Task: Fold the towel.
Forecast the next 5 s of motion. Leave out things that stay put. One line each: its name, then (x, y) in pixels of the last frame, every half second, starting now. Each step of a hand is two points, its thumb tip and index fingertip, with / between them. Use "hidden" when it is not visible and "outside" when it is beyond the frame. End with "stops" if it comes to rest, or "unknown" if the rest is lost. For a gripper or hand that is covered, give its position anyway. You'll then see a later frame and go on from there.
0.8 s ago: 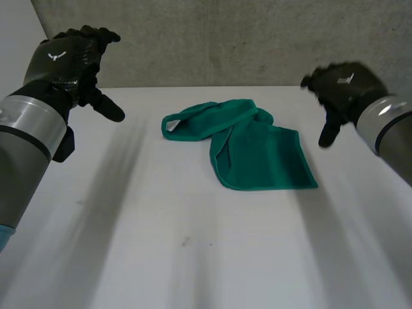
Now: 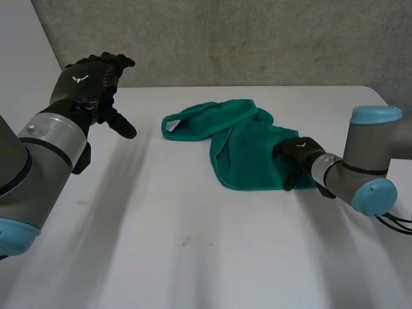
green towel: (243, 144) (243, 144) (256, 138) (271, 131) (275, 131) (232, 157) (199, 178) (199, 180) (198, 183) (198, 183) (207, 177)
left robot hand: (133, 134)/(133, 63) (134, 135)/(134, 64) (152, 144)/(157, 78) (175, 154)/(185, 94) (182, 164)/(195, 113) (125, 171)/(129, 143) (83, 175)/(82, 158) (113, 172)/(118, 123) (155, 183)/(161, 142) (150, 176)/(148, 161) (145, 171)/(148, 155)
right robot hand: (287, 187)/(275, 156) (287, 187)/(277, 155) (287, 142)/(283, 115) (289, 84)/(290, 65) (294, 49)/(299, 37) (315, 103)/(311, 91) (331, 145)/(321, 133) (330, 148)/(321, 135) (329, 163)/(320, 149) (330, 164)/(321, 150) (332, 143)/(322, 127)

